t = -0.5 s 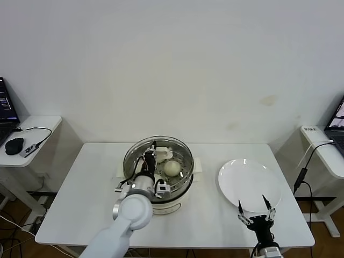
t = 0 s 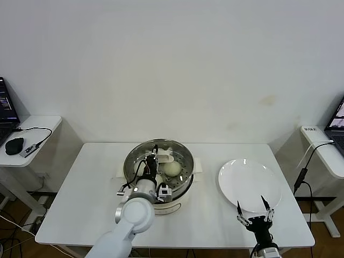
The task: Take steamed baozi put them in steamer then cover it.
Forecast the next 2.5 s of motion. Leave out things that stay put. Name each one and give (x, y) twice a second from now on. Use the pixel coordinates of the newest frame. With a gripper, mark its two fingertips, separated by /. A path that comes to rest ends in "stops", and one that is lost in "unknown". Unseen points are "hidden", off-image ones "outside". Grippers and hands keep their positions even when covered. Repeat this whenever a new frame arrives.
robot's left gripper: (157, 144)/(158, 146) (158, 145)/(158, 146) (158, 145)/(159, 147) (154, 142)/(156, 153) (142, 154)/(154, 171) (105, 178)/(131, 185)
robot's right gripper: (261, 195)/(239, 200) (261, 196)/(239, 200) (261, 196)/(238, 201) (261, 197)/(239, 202) (261, 198)/(239, 203) (255, 200)/(233, 207)

